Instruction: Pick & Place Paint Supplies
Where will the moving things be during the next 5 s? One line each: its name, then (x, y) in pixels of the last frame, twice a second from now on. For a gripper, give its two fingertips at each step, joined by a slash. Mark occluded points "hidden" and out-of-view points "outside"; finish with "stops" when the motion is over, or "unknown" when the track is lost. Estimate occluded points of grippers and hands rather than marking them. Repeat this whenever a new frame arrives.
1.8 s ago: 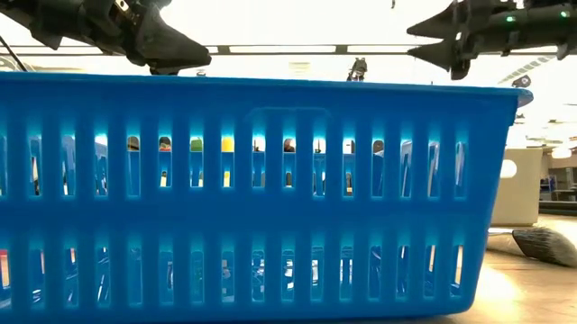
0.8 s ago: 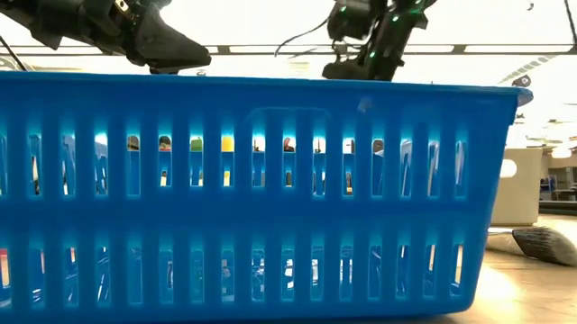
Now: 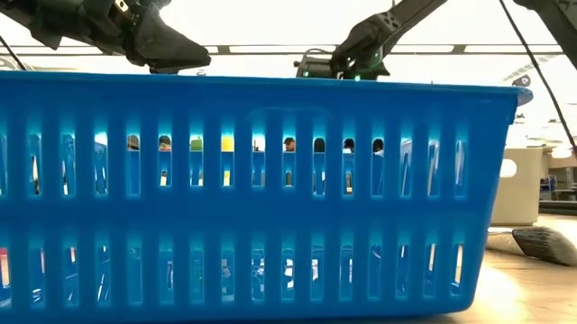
beige storage bin: (487, 186) (487, 186) (492, 186) (494, 186) (494, 186) (494, 186) (494, 186) (508, 187) (530, 187) stops
robot's left gripper: (211, 47)/(208, 40) (210, 49)/(207, 42) (207, 57)/(204, 51) (207, 58)/(203, 52) (207, 58)/(203, 52) (207, 58)/(203, 52) (204, 64)/(200, 59) stops
robot's right gripper: (331, 191)/(352, 187) (347, 208)/(367, 200) (345, 207)/(366, 200) (346, 208)/(364, 201) (348, 210)/(360, 201) (348, 215)/(361, 206) (348, 216)/(361, 210) (349, 217)/(351, 216) (349, 216)/(349, 216) (345, 212)/(345, 212) (341, 205)/(341, 205)

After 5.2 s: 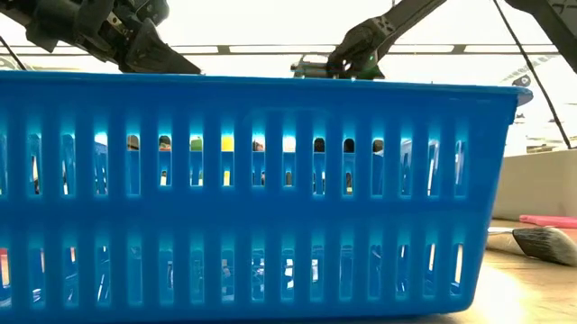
beige storage bin: (532, 187) (532, 187) (532, 187) (532, 187) (532, 187) (532, 187) (532, 187) (532, 187) (532, 187) (518, 187) (492, 187)
robot's right gripper: (337, 191)/(337, 191) (358, 115)/(358, 115) (420, 104)/(420, 104) (464, 136)/(464, 136) (475, 167)/(475, 167) (481, 183)/(481, 183) (479, 184)/(479, 184) (473, 184)/(481, 183) (460, 182)/(468, 183) (436, 175)/(443, 177) (406, 187)/(414, 188)

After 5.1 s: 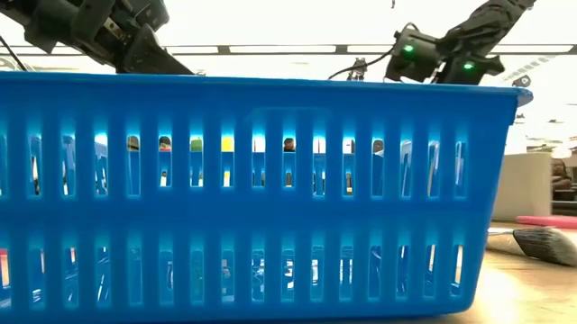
beige storage bin: (487, 187) (467, 187) (446, 186) stops
robot's left gripper: (200, 72)/(196, 67) (199, 74)/(195, 69) (199, 74)/(195, 69) (199, 75)/(195, 69) (199, 75)/(195, 69) (199, 75)/(195, 69) (198, 75)/(195, 70) (198, 76)/(194, 71) (198, 76)/(194, 71) (197, 78)/(193, 73) (195, 81)/(191, 77)
robot's right gripper: (397, 186)/(405, 187) (366, 187)/(373, 187) (364, 166)/(371, 167) (350, 126)/(357, 130) (356, 124)/(364, 130) (357, 175)/(368, 178) (356, 201)/(368, 201) (346, 185)/(358, 185) (351, 174)/(366, 176) (353, 198)/(370, 198) (360, 213)/(377, 212)

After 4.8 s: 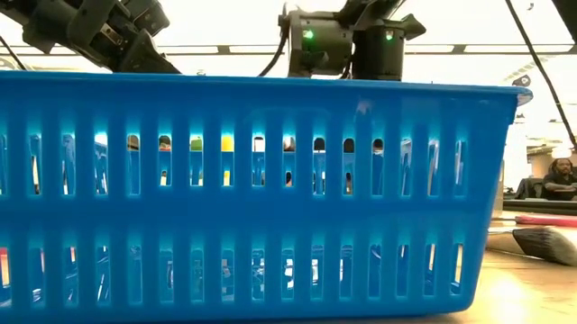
robot's right gripper: (358, 208)/(375, 208) (361, 222)/(378, 220) (365, 223)/(367, 223) (365, 224)/(367, 224) (363, 209)/(365, 209) (355, 155)/(357, 155) (384, 112)/(385, 111) (420, 111)/(420, 110) (434, 152)/(434, 152) (446, 186)/(447, 186) (442, 190)/(444, 189)

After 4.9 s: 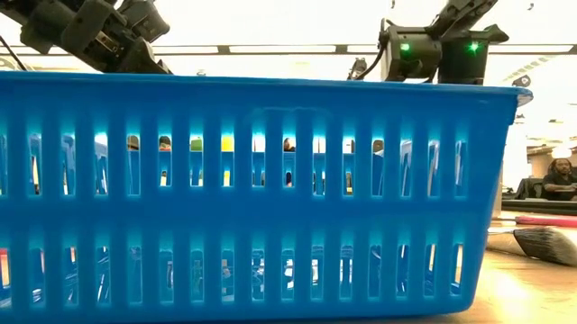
robot's right gripper: (444, 190)/(444, 189) (440, 191)/(446, 188) (431, 178)/(438, 176) (387, 126)/(394, 126) (348, 142)/(356, 142) (331, 183)/(339, 181) (325, 203)/(333, 200) (323, 212)/(332, 209) (327, 220)/(336, 217) (329, 222)/(336, 219) (329, 222)/(330, 222)

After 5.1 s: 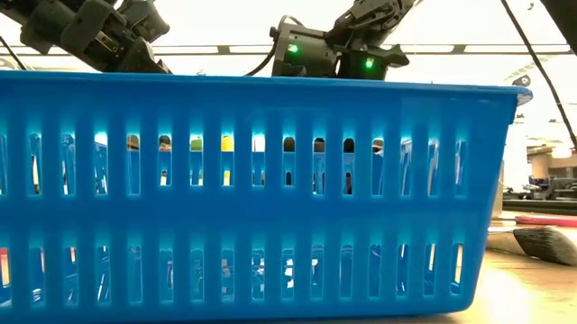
robot's right gripper: (329, 222)/(330, 222) (331, 212)/(332, 211) (336, 151)/(337, 151) (378, 122)/(378, 122) (419, 149)/(420, 149) (427, 176)/(428, 176) (427, 178)/(428, 178) (424, 178)/(428, 177) (415, 165)/(419, 164) (362, 119)/(366, 121) (325, 162)/(329, 162)

